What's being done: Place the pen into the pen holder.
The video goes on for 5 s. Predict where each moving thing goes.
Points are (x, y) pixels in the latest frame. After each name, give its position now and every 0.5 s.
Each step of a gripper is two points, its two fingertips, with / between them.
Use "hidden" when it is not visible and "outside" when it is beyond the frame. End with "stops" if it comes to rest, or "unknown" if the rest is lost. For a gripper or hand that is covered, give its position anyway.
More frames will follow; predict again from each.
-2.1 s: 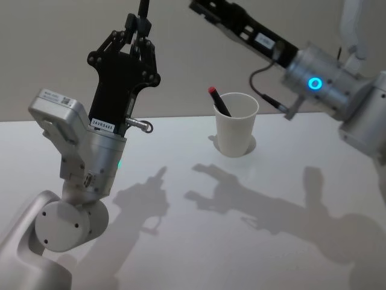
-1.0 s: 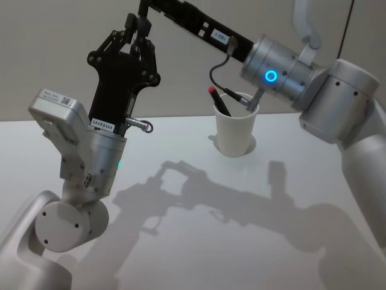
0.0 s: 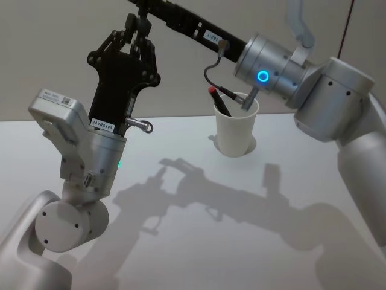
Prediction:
robot's left gripper: (136, 18)/(144, 20) (136, 18)/(144, 20) (136, 18)/(144, 20) (137, 18)/(144, 20) (137, 18)/(144, 20) (136, 18)/(144, 20) (136, 18)/(144, 20) (132, 16)/(148, 20) (120, 10)/(162, 22) (114, 9)/(169, 25) (114, 9)/(168, 25)

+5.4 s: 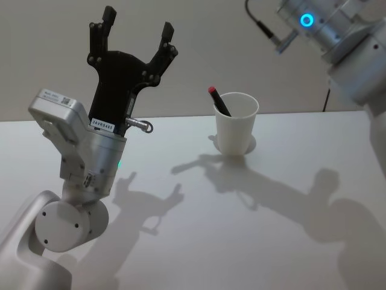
black pen: hidden hidden hidden (268, 7) (276, 26) (263, 46) (253, 41) (240, 42) (230, 59) (225, 87) (230, 105)
robot's right gripper: outside outside outside outside (272, 15)/(277, 12) (253, 40)/(258, 37) (240, 19)/(245, 15) (228, 19)/(233, 15) (215, 41)/(220, 38) (213, 50)/(220, 46) (205, 57)/(226, 43)

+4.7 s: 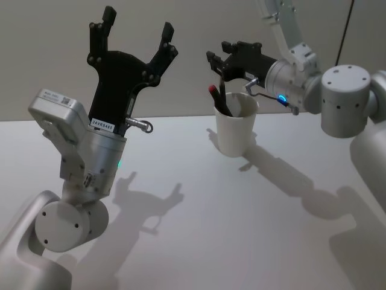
black pen: (224, 100) (233, 108) (243, 117) stops
robot's left gripper: (114, 9)/(168, 25) (114, 9)/(168, 25) (114, 9)/(168, 25) (114, 9)/(168, 25) (114, 9)/(168, 25) (123, 19)/(175, 35) (142, 45)/(188, 63) (153, 71)/(196, 90) (160, 98)/(199, 118) (160, 102)/(199, 122) (160, 102)/(199, 121)
robot's right gripper: (209, 53)/(222, 45) (202, 60)/(228, 42) (199, 50)/(230, 29) (214, 22)/(250, 1) (225, 14)/outside (232, 26)/(270, 6) (247, 53)/(285, 35) (263, 79)/(302, 63) (278, 104)/(318, 89) (293, 127)/(334, 114) (297, 134)/(338, 121)

